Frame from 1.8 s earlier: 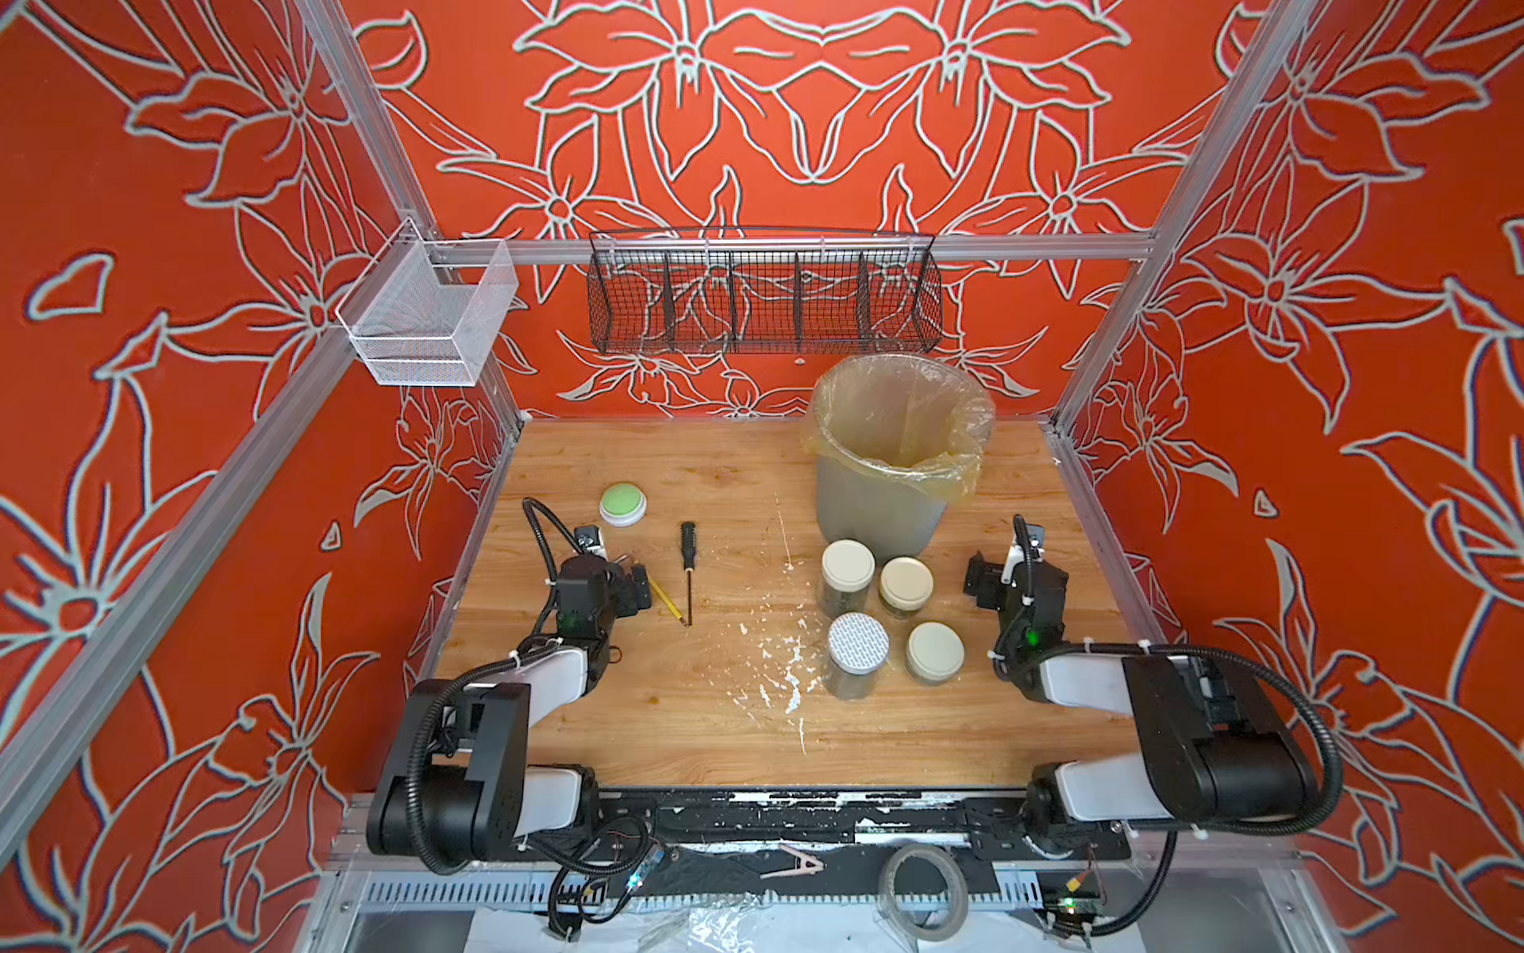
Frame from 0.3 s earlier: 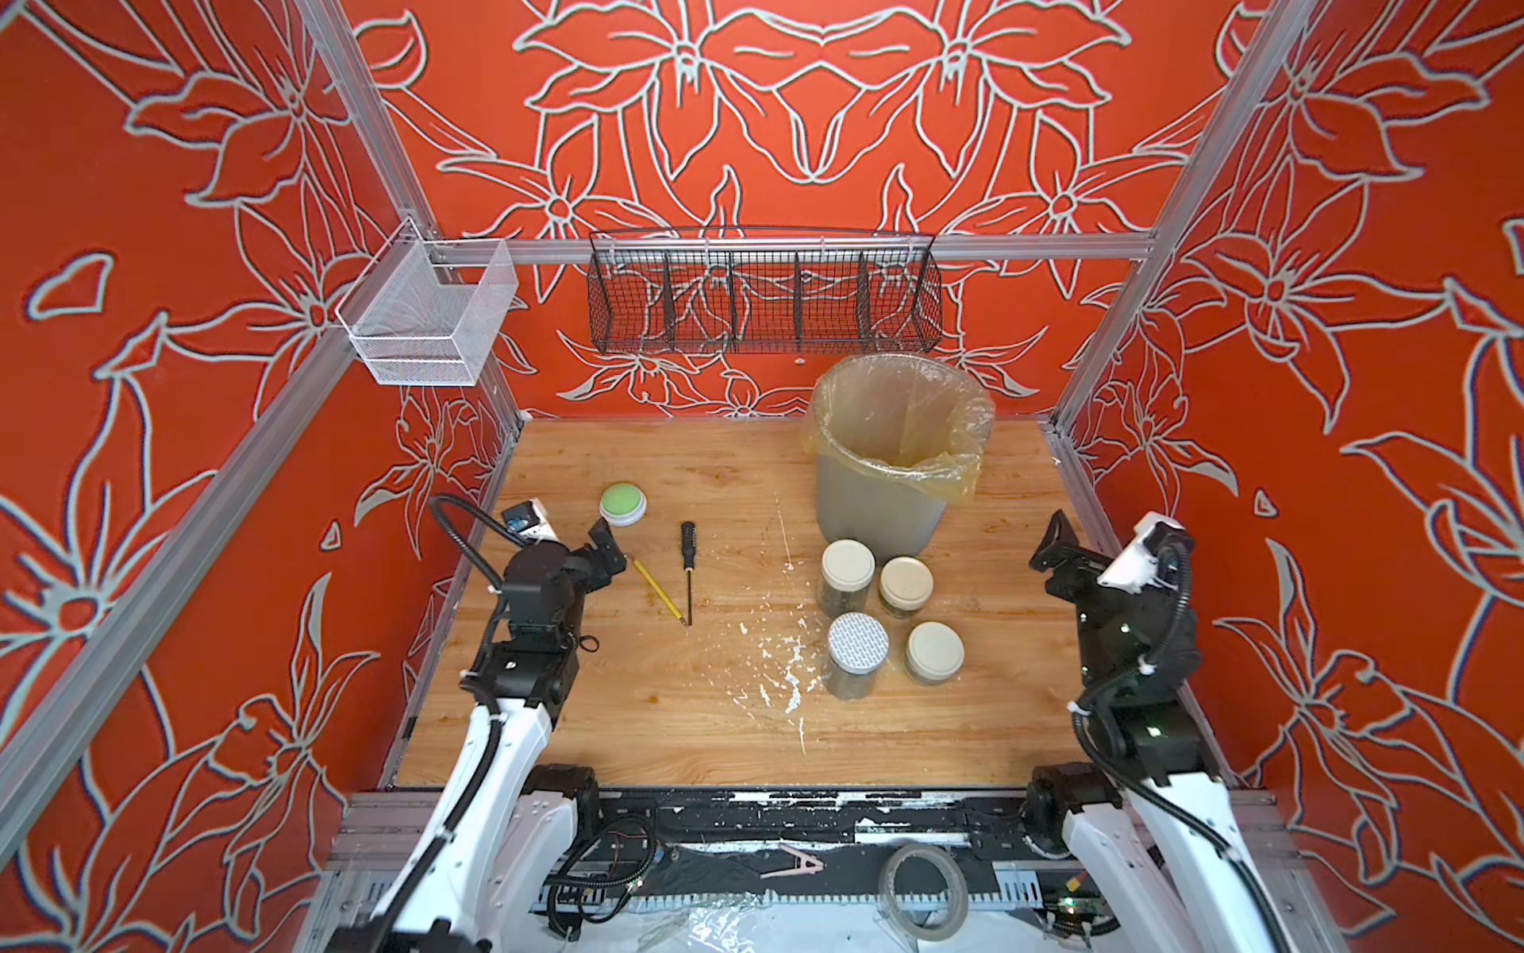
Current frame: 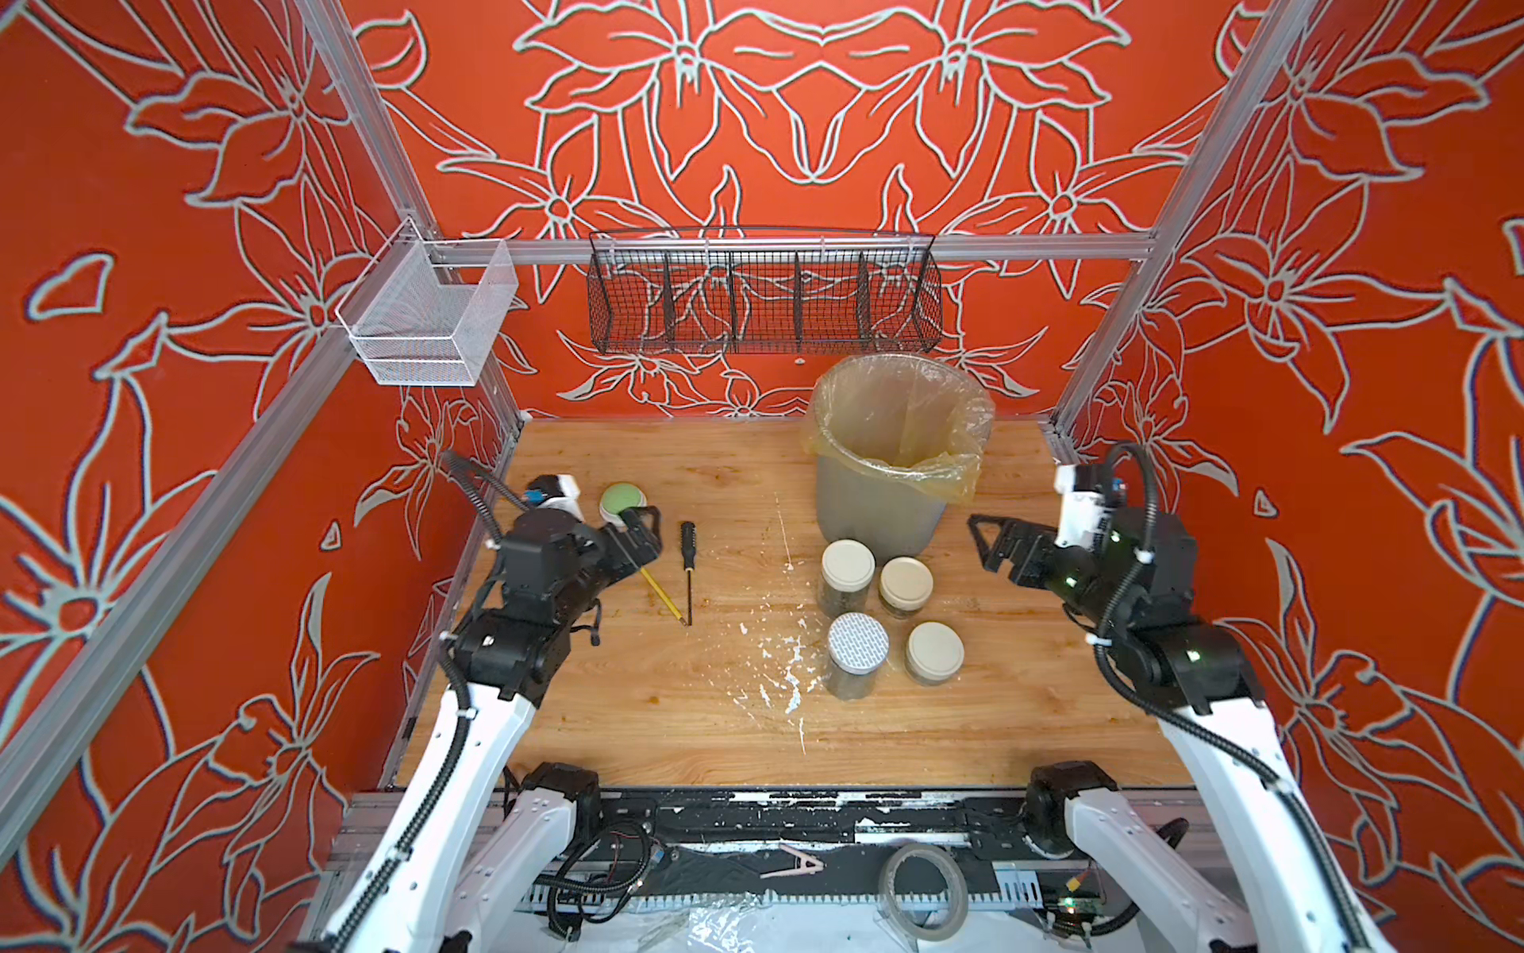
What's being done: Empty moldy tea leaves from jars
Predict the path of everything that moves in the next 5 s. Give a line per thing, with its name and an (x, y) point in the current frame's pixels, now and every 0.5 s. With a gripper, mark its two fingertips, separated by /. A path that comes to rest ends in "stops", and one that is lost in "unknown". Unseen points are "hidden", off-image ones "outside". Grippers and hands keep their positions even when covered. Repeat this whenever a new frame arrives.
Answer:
glass jar of tea leaves: (845, 584) (845, 584) (845, 584) (845, 584) (845, 584) (837, 575) (823, 559) (818, 548) (825, 546) (827, 541) (832, 534)
cream jar lid: (848, 565) (848, 565) hidden hidden hidden hidden hidden (786, 526) (792, 523) (796, 517) (804, 507)
robot's left gripper: (609, 541)/(661, 514) (781, 565)/(843, 573) (816, 569)/(874, 590) (821, 557)/(878, 579) (824, 562)/(871, 580) (795, 563)/(844, 581) (751, 526)/(801, 535) (781, 530)/(824, 541) (784, 527)/(826, 538) (785, 525)/(826, 534) (785, 509)/(835, 513)
robot's right gripper: (970, 521)/(1023, 532) (910, 626)/(960, 627) (907, 626)/(960, 626) (909, 622)/(962, 622) (915, 616)/(969, 616) (910, 586)/(961, 579) (883, 566)/(926, 526) (839, 584)/(858, 519) (813, 591)/(826, 525) (810, 586)/(822, 525) (811, 574)/(834, 515)

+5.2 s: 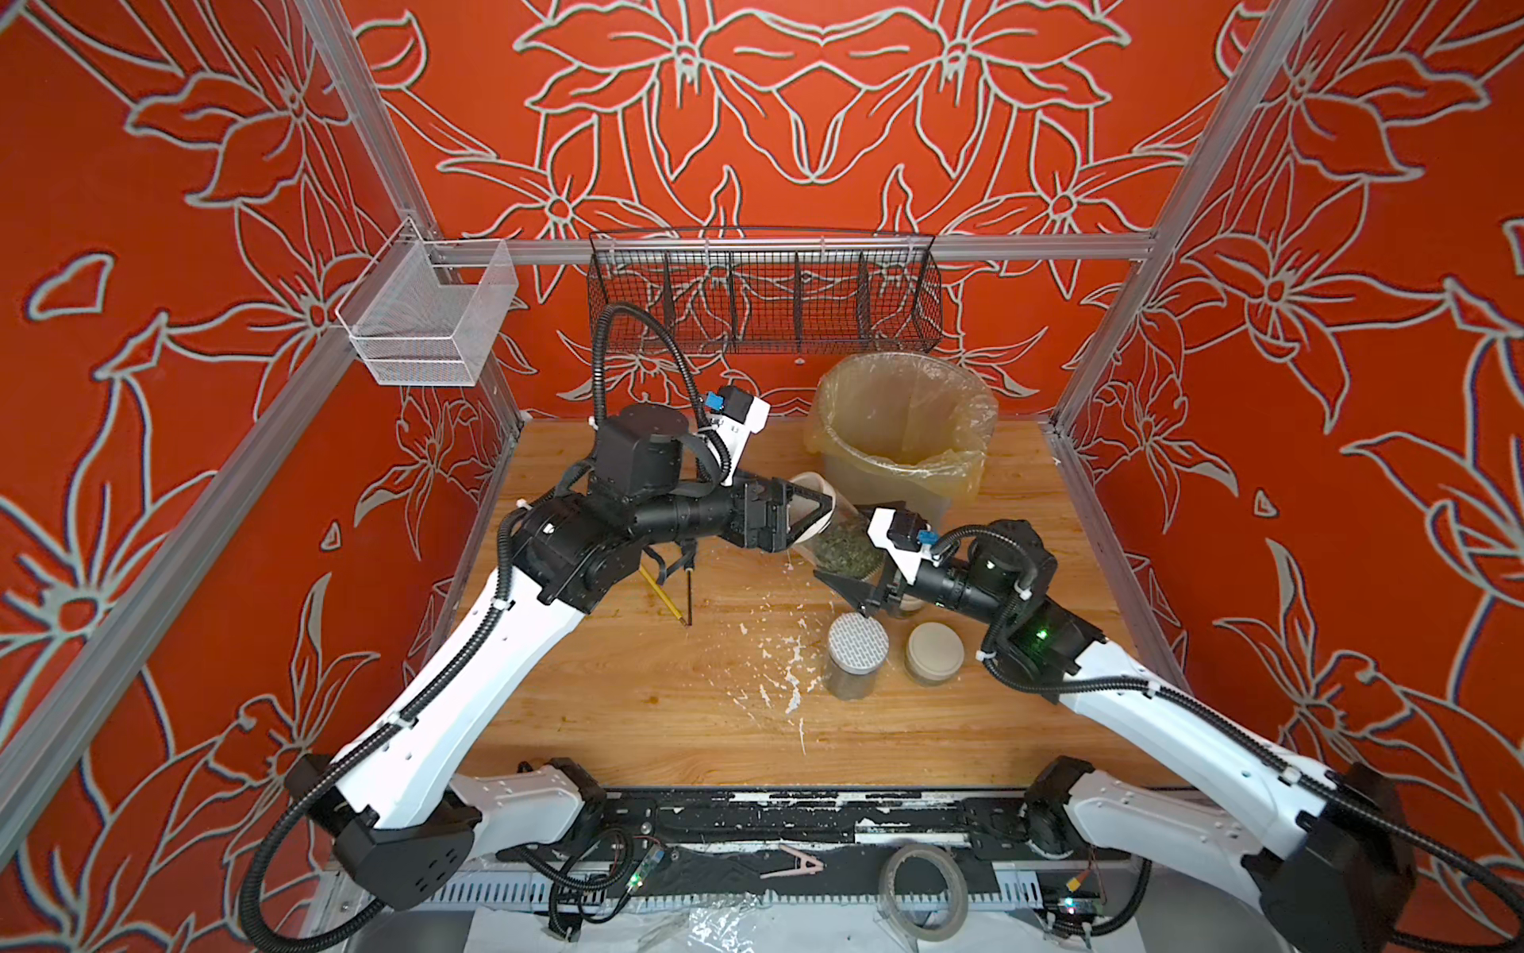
robot's left gripper: (779, 489)/(830, 505) (782, 491)/(822, 539) (786, 495)/(823, 539) (773, 487)/(812, 524) (787, 498)/(819, 529) (786, 499)/(821, 505) (772, 487)/(820, 478) (765, 480)/(804, 519) (780, 495)/(812, 536) (785, 499)/(819, 537) (786, 499)/(818, 521)

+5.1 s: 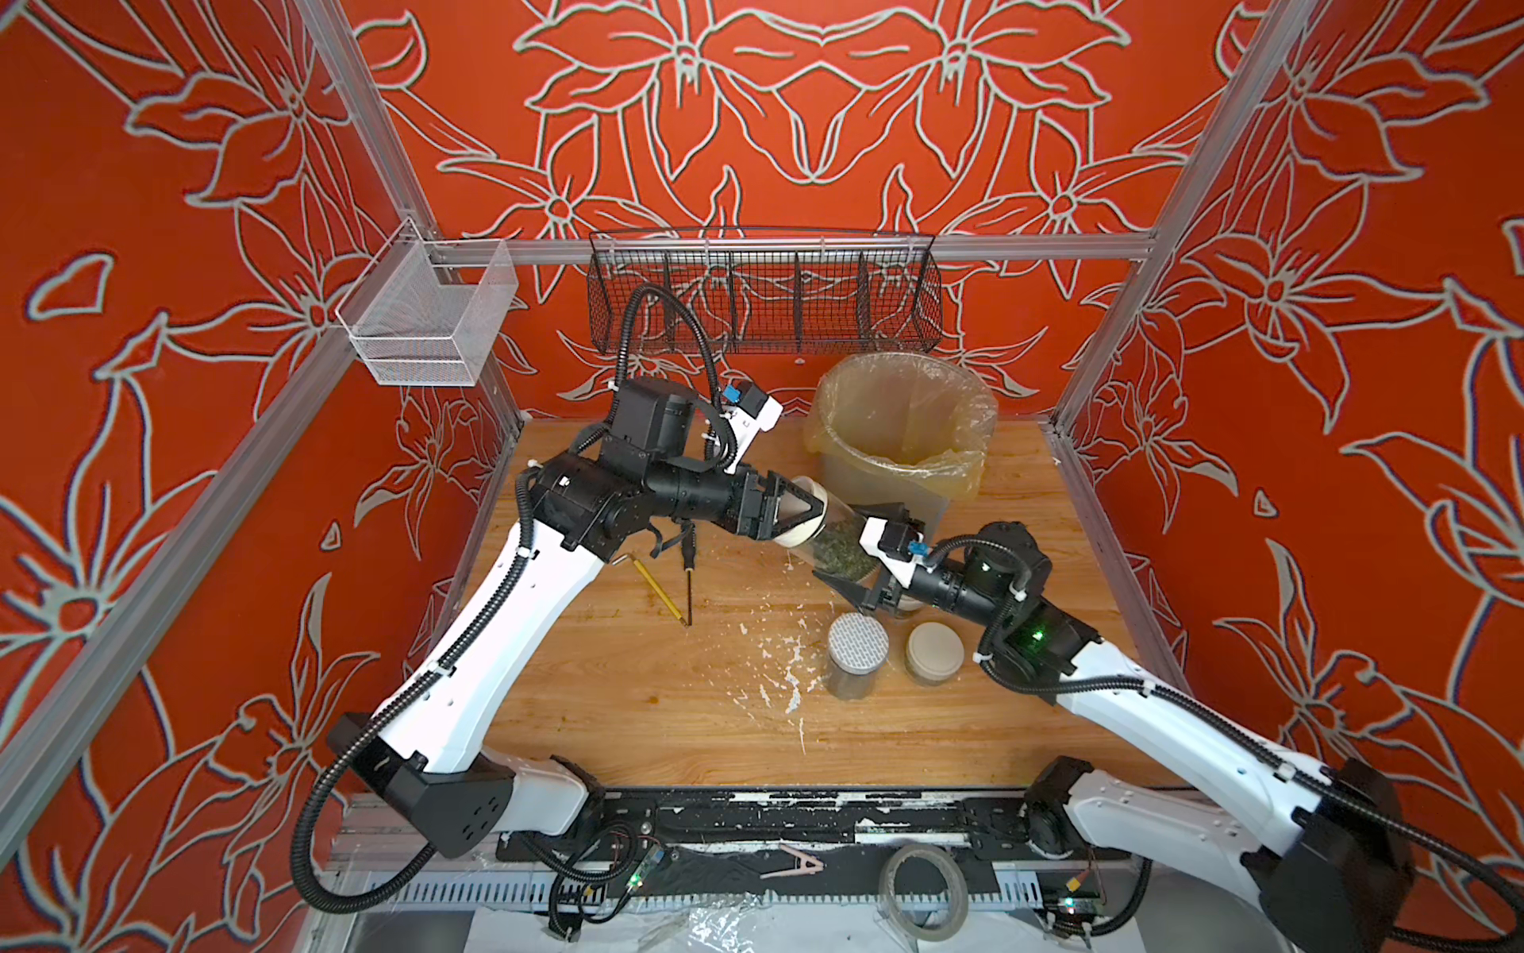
glass jar of tea leaves: (833, 534) (833, 526) (833, 522) (834, 522) (840, 529) (840, 545) (837, 549) (836, 542) (832, 526) (831, 527) (873, 523)
cream jar lid: (798, 512) (794, 504) (793, 500) (795, 498) (803, 505) (801, 523) (797, 527) (796, 521) (790, 508) (765, 478) (733, 514)
robot's left gripper: (782, 496)/(819, 508) (776, 494)/(817, 485) (770, 488)/(813, 476) (774, 487)/(822, 473) (763, 472)/(807, 500) (777, 490)/(808, 534) (786, 502)/(819, 545) (786, 509)/(817, 537) (773, 499)/(817, 494) (748, 473)/(789, 451) (701, 510)/(749, 501)
robot's right gripper: (816, 567)/(842, 507) (817, 551)/(847, 494) (816, 547)/(848, 490) (818, 549)/(851, 492) (820, 559)/(851, 502) (819, 587)/(841, 523) (819, 589)/(839, 525) (817, 580)/(841, 519) (814, 547)/(845, 491) (822, 556)/(851, 503) (853, 552)/(897, 501)

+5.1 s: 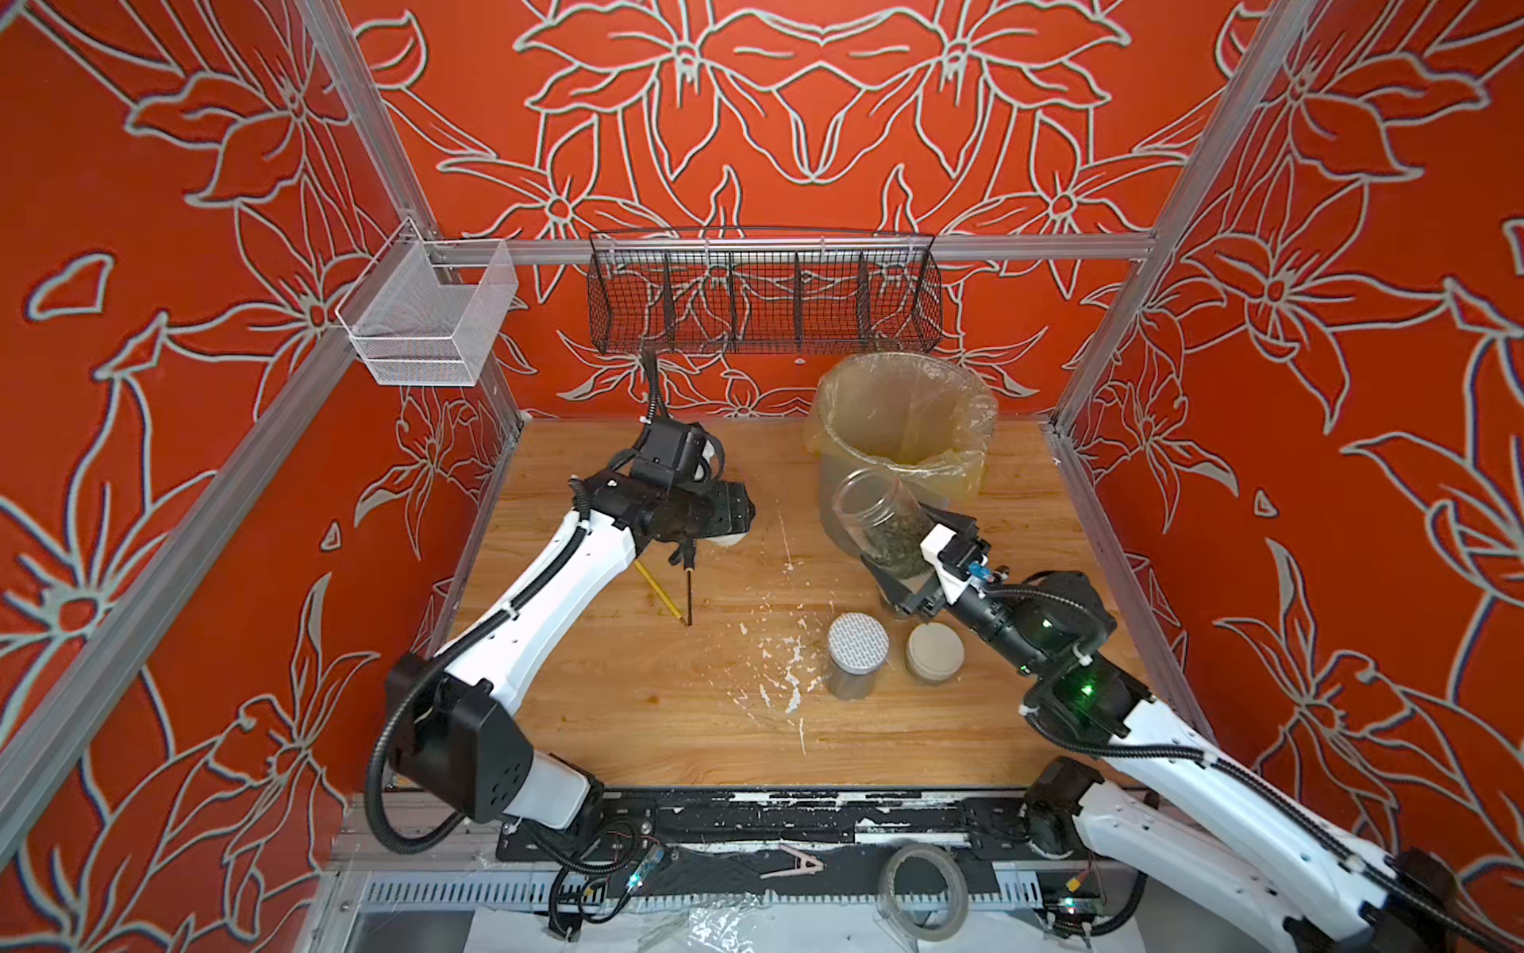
glass jar of tea leaves: (883, 522) (883, 553) (883, 555) (883, 555) (872, 546) (863, 531) (860, 516) (860, 514) (857, 511) (846, 504) (837, 493)
cream jar lid: (726, 524) (762, 560) (757, 572) stops
robot's left gripper: (706, 519)/(753, 512) (743, 553)/(788, 557) (740, 569)/(782, 574) (734, 567)/(788, 574) (740, 512)/(800, 512) (775, 491)/(819, 497) (813, 500)/(853, 511) (836, 495)/(874, 498) (827, 501)/(867, 493) (805, 498)/(847, 480) (792, 484)/(829, 458)
robot's right gripper: (862, 556)/(907, 505) (864, 587)/(903, 537) (864, 591)/(902, 541) (864, 590)/(903, 540) (852, 580)/(890, 535) (840, 558)/(880, 518) (831, 542)/(870, 500) (830, 542)/(868, 499) (827, 542)/(869, 491) (823, 533)/(866, 479) (810, 521)/(852, 468)

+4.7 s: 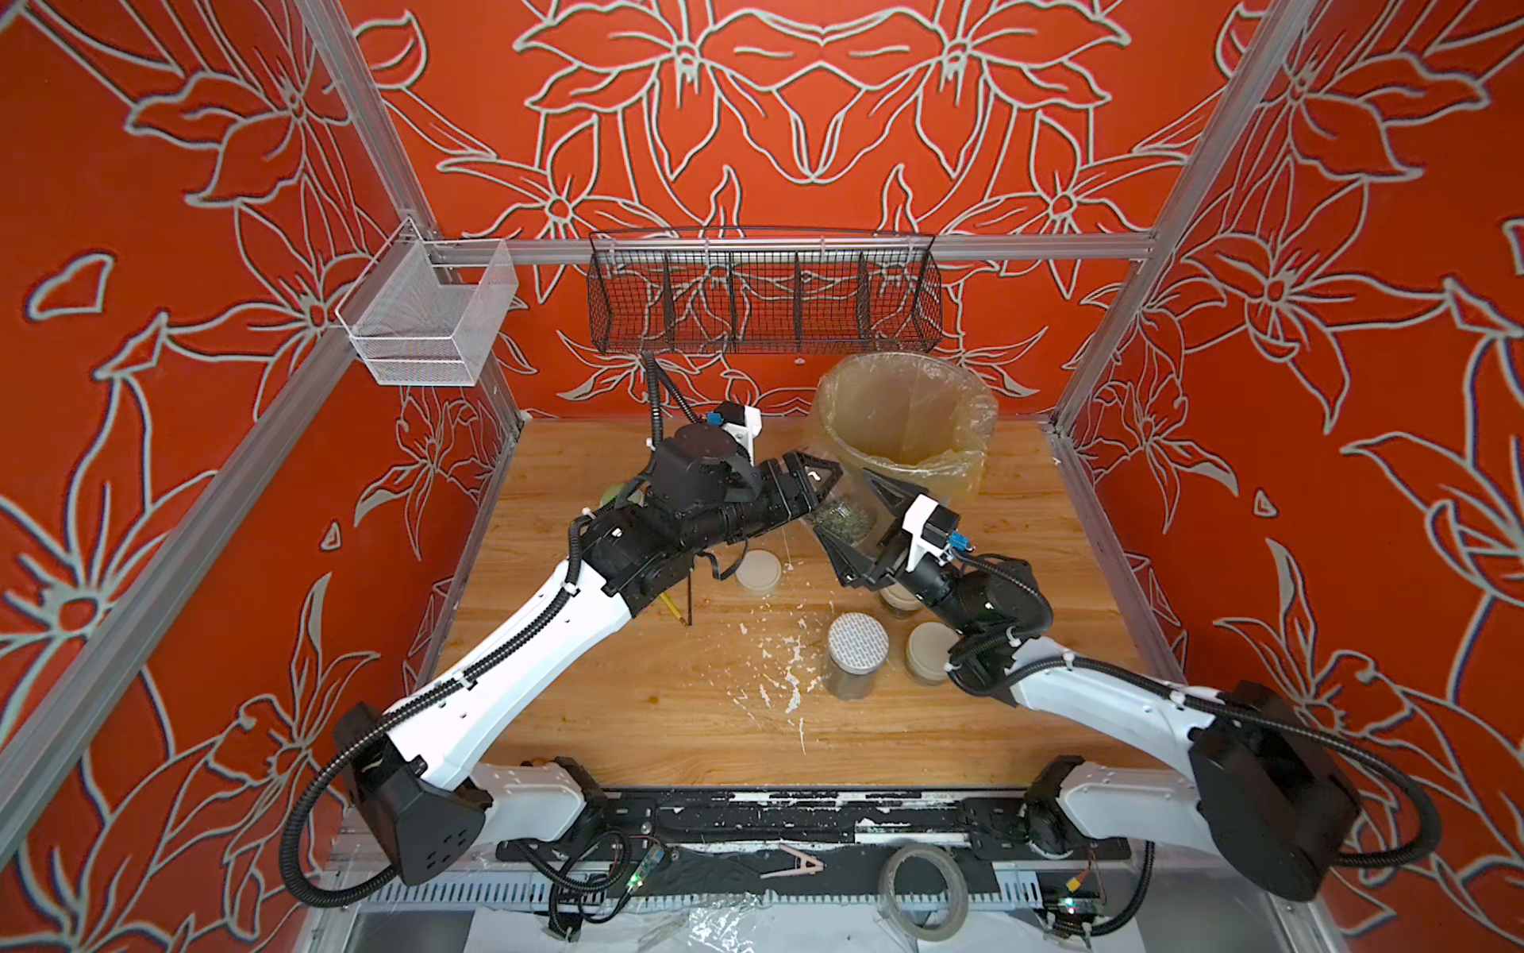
glass jar of tea leaves: (841, 500) (835, 488) (833, 484) (839, 479) (848, 470) (858, 462) (903, 424) (933, 411) (929, 416) (915, 418) (905, 418)
robot's left gripper: (799, 492)/(839, 470) (795, 478)/(829, 450) (800, 476)/(830, 445) (801, 477)/(831, 446) (796, 473)/(832, 438) (753, 443)/(798, 421) (742, 462)/(799, 477) (755, 482)/(808, 506) (761, 497)/(812, 519) stops
robot's right gripper: (817, 527)/(860, 473) (807, 516)/(850, 462) (803, 508)/(842, 459) (805, 504)/(844, 455) (805, 505)/(842, 458) (827, 490)/(870, 445) (874, 432)/(930, 405) (914, 407)/(968, 404) (905, 421)/(956, 424) (895, 413)/(945, 417) (884, 414)/(934, 417)

